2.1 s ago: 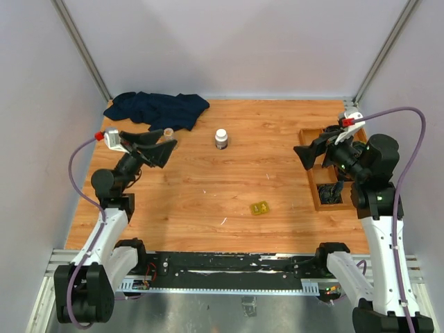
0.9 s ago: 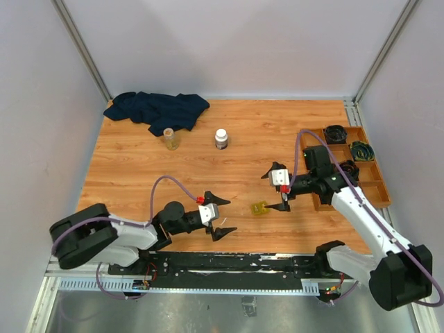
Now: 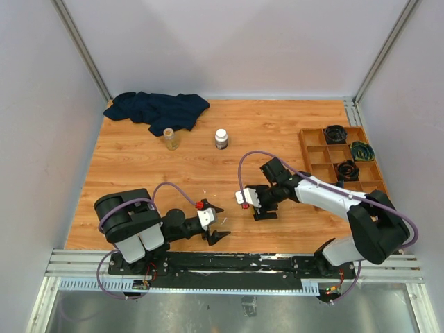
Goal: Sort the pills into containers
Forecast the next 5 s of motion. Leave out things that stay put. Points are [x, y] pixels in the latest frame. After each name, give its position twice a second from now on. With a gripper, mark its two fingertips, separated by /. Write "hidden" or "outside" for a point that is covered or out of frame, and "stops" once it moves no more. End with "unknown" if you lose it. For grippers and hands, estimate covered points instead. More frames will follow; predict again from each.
yellow pill box: hidden hidden hidden [249, 192] [247, 190] [245, 189] [242, 189] [237, 189] [237, 189] [239, 192] [240, 196]
robot's left gripper: [224, 210]/[232, 231] [225, 209]/[232, 229] [224, 203]/[235, 219] [237, 190]/[248, 194] [238, 192]/[249, 191] [244, 190]/[251, 189] [242, 191]/[247, 191] [236, 194]/[241, 194] [237, 193]/[241, 194] [238, 195]/[241, 196] [239, 203]/[242, 205]
robot's right gripper: [259, 218]/[253, 200] [256, 213]/[253, 204] [247, 195]/[249, 186] [240, 186]/[246, 182] [239, 184]/[245, 181] [238, 184]/[244, 181] [238, 184]/[244, 181] [237, 186]/[242, 182] [248, 179]/[257, 172] [252, 182]/[259, 167] [251, 185]/[254, 176]

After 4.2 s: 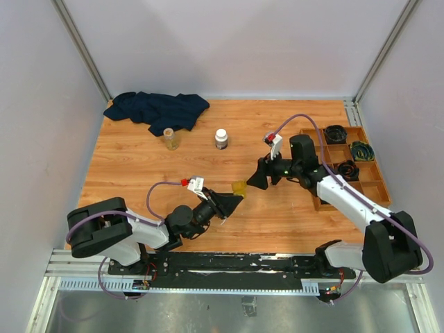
yellow pill box: [239, 189] [239, 194] [240, 198] [238, 197] [237, 196] [245, 192] [248, 198] [250, 206] [250, 208] [252, 205] [252, 203]
robot's left gripper: [238, 194]/[242, 195] [238, 201]/[241, 202] [239, 202]/[242, 204] [237, 200]/[240, 201] [233, 200]/[239, 204] [212, 192]/[223, 199] [206, 199]/[217, 208] [207, 202]/[217, 211] [208, 205]/[216, 210] [213, 207]/[215, 208] [211, 205]/[213, 206]
robot's right gripper: [248, 181]/[257, 173] [252, 183]/[256, 170] [250, 187]/[252, 180] [248, 192]/[249, 190] [248, 190]/[248, 190] [254, 183]/[254, 182] [255, 204]/[255, 203] [250, 197]/[249, 193] [257, 195]/[255, 186] [262, 219]/[261, 218] [259, 208]/[259, 208]

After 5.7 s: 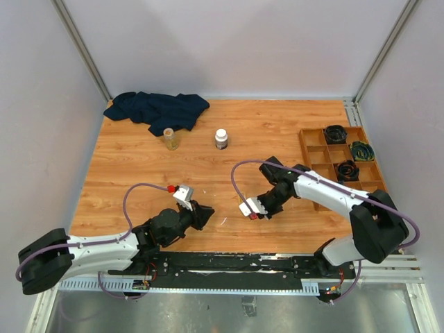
clear pill bottle: [170, 139] [170, 139] [170, 139] [170, 139] [170, 139] hidden [170, 139] [170, 139] [181, 146] [202, 159] [222, 172]
robot's left gripper: [212, 207]/[214, 208] [211, 207]/[213, 208] [210, 207]/[212, 208] [205, 202]/[217, 208] [206, 154]/[224, 156] [207, 129]/[227, 134] [160, 119]/[180, 118] [161, 133]/[174, 131] [163, 133]/[174, 131] [166, 131]/[176, 130] [206, 149]/[215, 150]
robot's right gripper: [260, 217]/[260, 216] [249, 219]/[248, 217] [247, 214]/[245, 208] [249, 206]/[246, 197] [262, 184]/[266, 160] [264, 182]/[269, 161] [264, 180]/[268, 159] [263, 180]/[267, 159] [263, 181]/[267, 160] [263, 182]/[266, 161] [265, 198]/[264, 170]

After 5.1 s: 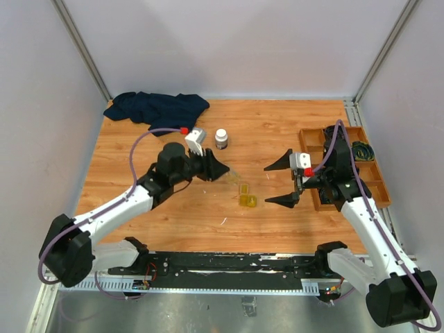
clear pill bottle: [228, 176] [243, 180] [257, 185] [259, 185] [261, 185] [259, 191] [261, 196] stops
robot's left gripper: [221, 164]/[229, 167] [242, 177]/[248, 179] [246, 177]/[252, 178] [248, 177]/[254, 178] [248, 177]/[255, 178] [227, 180]/[239, 198] [235, 193]/[241, 224] [251, 190]/[253, 213] [250, 188]/[253, 210] [251, 189]/[253, 209] [252, 195]/[253, 203]
robot's right gripper: [265, 199]/[264, 169] [259, 201]/[257, 171] [249, 198]/[250, 172] [249, 194]/[250, 176] [249, 194]/[250, 179] [253, 201]/[251, 186] [254, 207]/[251, 192] stops

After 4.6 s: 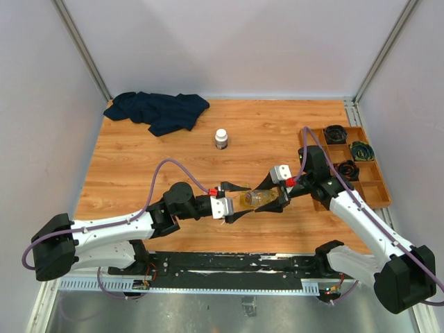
robot's left gripper: [251, 189]/[254, 209] [251, 194]/[254, 204] [247, 192]/[253, 197] [244, 189]/[256, 192] [235, 188]/[249, 194] [229, 195]/[239, 221] [240, 181]/[247, 209] [248, 185]/[252, 204] [249, 190]/[252, 201] [250, 191]/[255, 197] [244, 189]/[256, 195]

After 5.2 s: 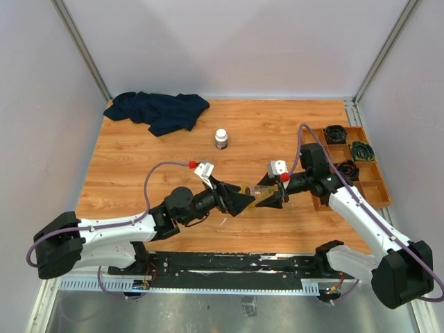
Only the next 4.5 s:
robot's left gripper: [241, 188]/[254, 196] [230, 195]/[239, 220] [237, 184]/[245, 210] [246, 180]/[253, 202] [249, 187]/[252, 198] [249, 189]/[253, 198] [248, 190]/[254, 194] [242, 187]/[253, 200] [240, 191]/[246, 219] [246, 180]/[252, 208]

